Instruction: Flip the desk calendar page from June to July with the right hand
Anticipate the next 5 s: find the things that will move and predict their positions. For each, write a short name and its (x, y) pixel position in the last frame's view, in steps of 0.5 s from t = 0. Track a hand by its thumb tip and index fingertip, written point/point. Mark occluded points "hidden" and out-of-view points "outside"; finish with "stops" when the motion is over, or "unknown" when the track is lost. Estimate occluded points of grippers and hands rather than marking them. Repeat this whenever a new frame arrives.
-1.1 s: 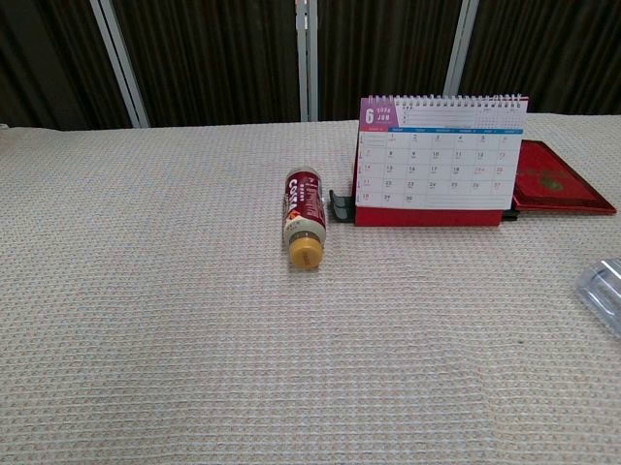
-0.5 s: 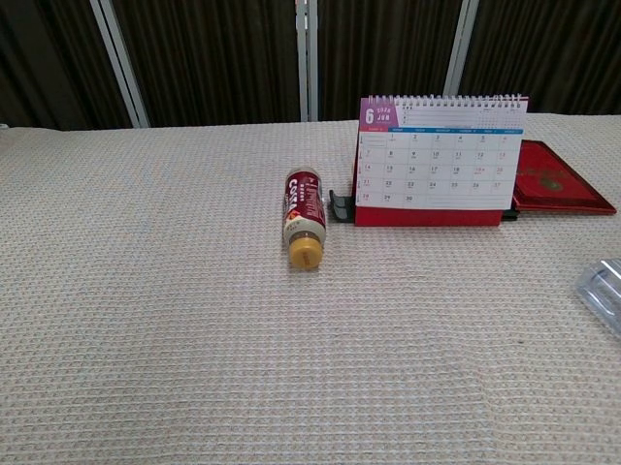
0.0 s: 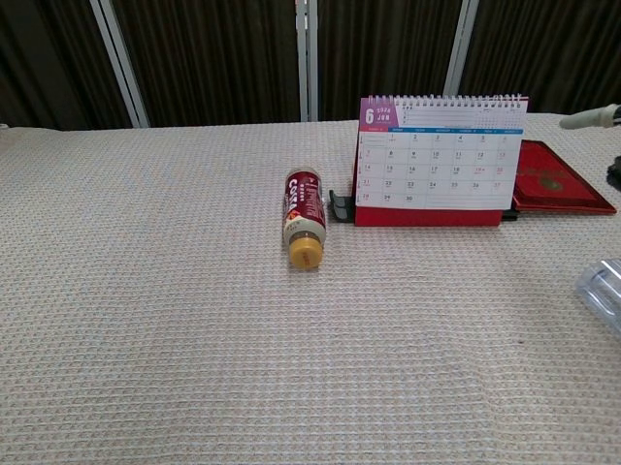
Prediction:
spiral desk calendar: (439, 161) (439, 161) (439, 161) (439, 161) (439, 161) (438, 161) (433, 159) (426, 148) (429, 126) (430, 124) (432, 139)
black robot hand: (615, 116)/(560, 123) (509, 186)/(473, 184) (502, 191)/(475, 193) (508, 196)/(484, 200) (505, 194)/(481, 200) (493, 189)/(470, 196) (469, 179)/(448, 187) (457, 123)/(428, 132) (480, 14)/(434, 20) (481, 25)/(453, 13) (470, 69)/(454, 36)

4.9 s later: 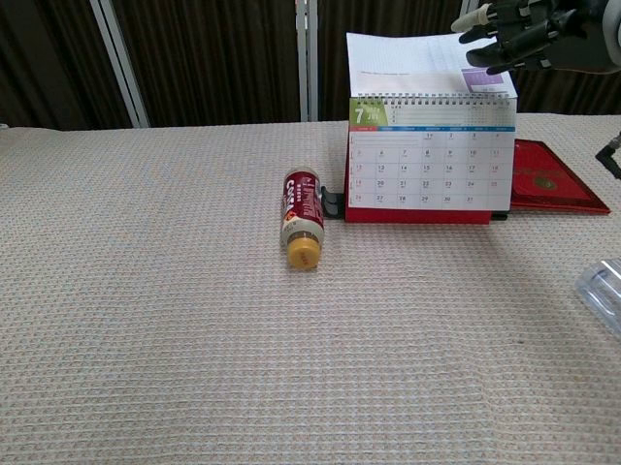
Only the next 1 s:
spiral desk calendar: (430, 134) (440, 160) (431, 160)
black robot hand: (468, 58)/(452, 27) (479, 112)/(461, 72) (470, 53)/(460, 14)

